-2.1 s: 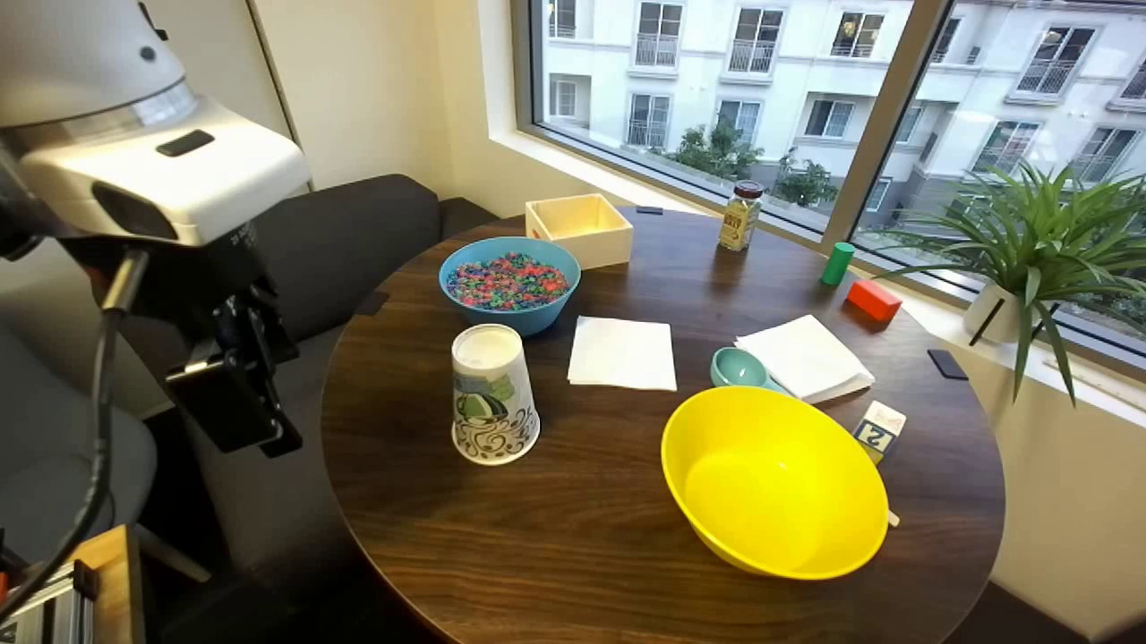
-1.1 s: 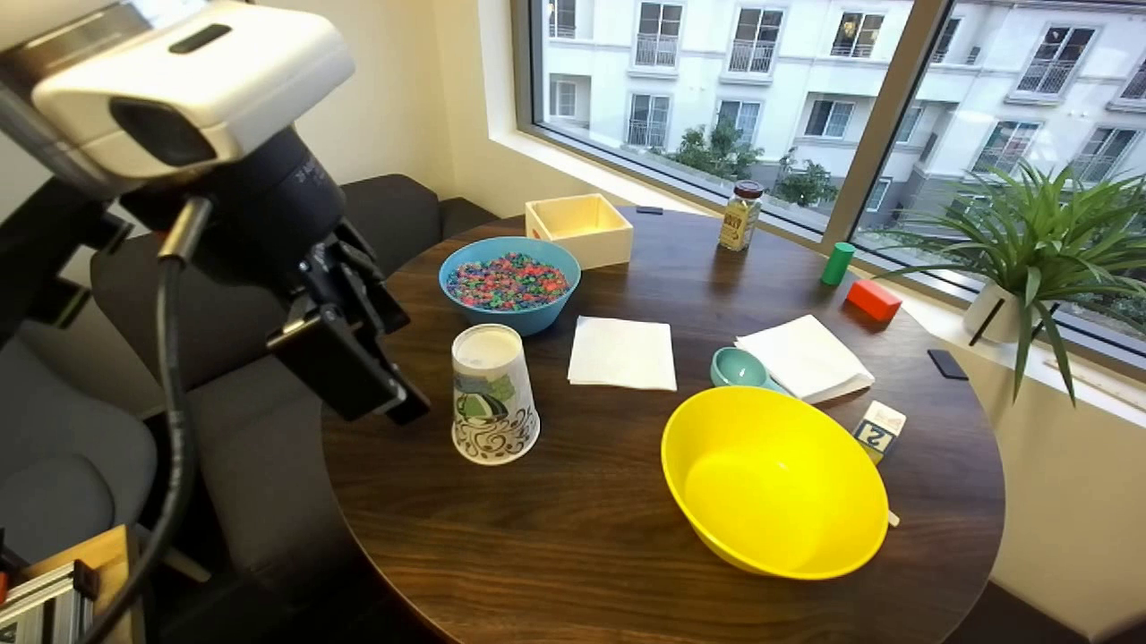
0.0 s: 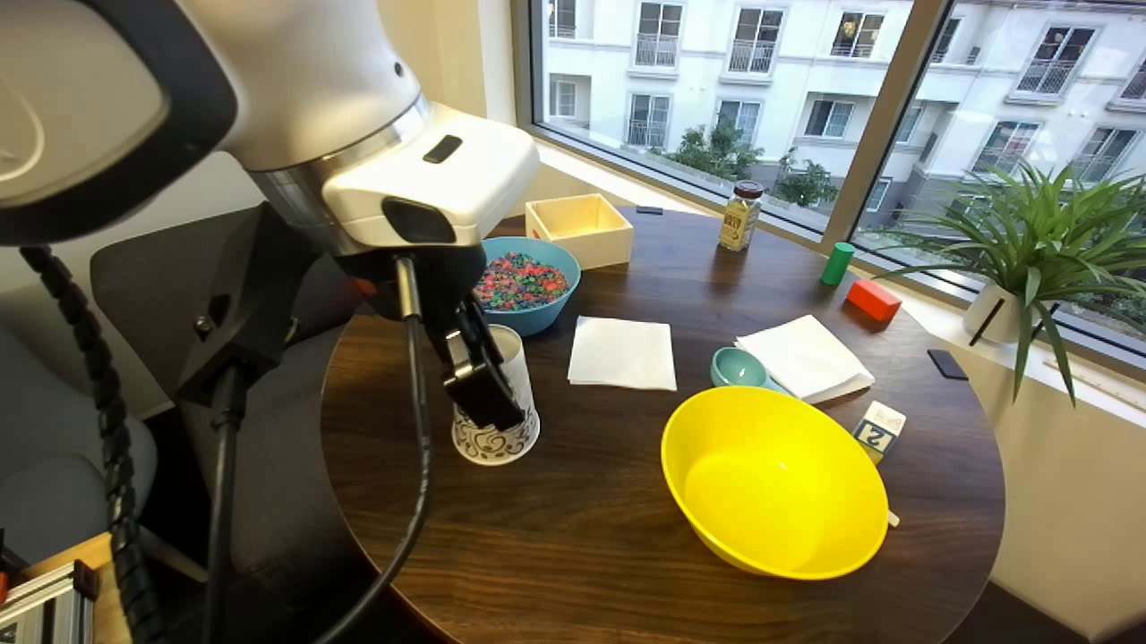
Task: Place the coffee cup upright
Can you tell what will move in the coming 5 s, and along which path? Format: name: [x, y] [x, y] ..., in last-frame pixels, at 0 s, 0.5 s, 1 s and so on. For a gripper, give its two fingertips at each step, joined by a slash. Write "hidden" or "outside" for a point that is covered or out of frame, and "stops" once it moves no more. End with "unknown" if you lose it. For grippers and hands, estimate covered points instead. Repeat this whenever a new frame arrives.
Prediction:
patterned paper coffee cup: [492, 395] [496, 405] [505, 387] [529, 396] [554, 408] [571, 421] [551, 430] [535, 439] [533, 441] [530, 443] [531, 456]
gripper: [512, 422]/[492, 367] [516, 397]/[506, 369] [518, 380]/[518, 378] [534, 352]/[533, 351] [528, 350]/[527, 350] [561, 340]/[560, 341] [529, 358]/[528, 359] [525, 360]/[520, 364] [539, 344]/[508, 371] [543, 338]/[501, 373] [551, 342]/[508, 363]

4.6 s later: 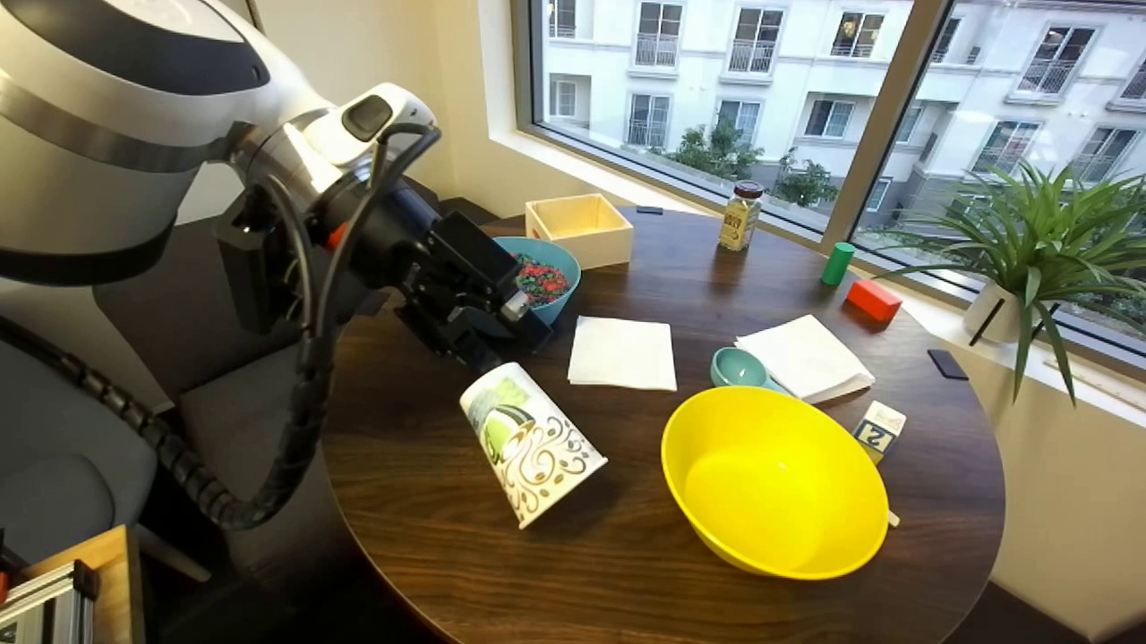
patterned paper coffee cup: [530, 444] [531, 459] [532, 474] [520, 482] [537, 472] [524, 481] [531, 476] [529, 478] [530, 476] [531, 465] [533, 453]
gripper: [545, 338]/[503, 372] [550, 346]/[506, 360] [550, 360]/[505, 351] [539, 374]/[494, 332] [510, 436]/[465, 351] [532, 459]/[478, 361] [547, 484]/[494, 375] [551, 489]/[505, 376] [542, 501]/[506, 393] [555, 489]/[530, 416] [556, 434]/[551, 421]

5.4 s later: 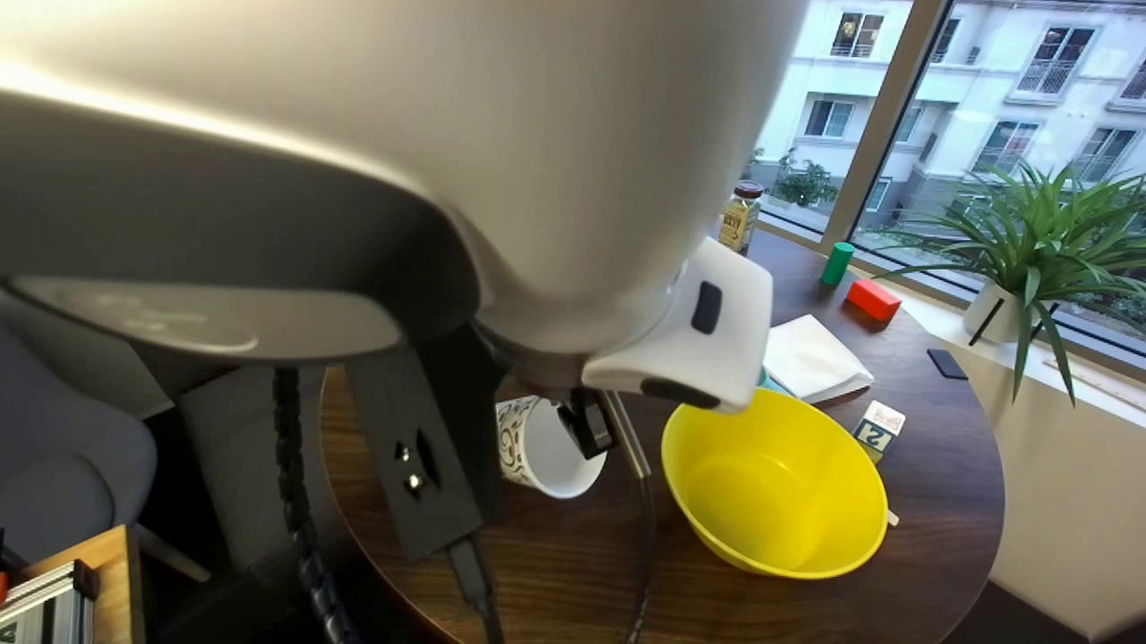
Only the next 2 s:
patterned paper coffee cup: [534, 444] [550, 413] [566, 386] [560, 399] [564, 401]
gripper: [559, 399]/[557, 395] [546, 372]/[543, 369] [562, 329]/[559, 327] [564, 342]/[556, 337] [579, 318]/[538, 290]

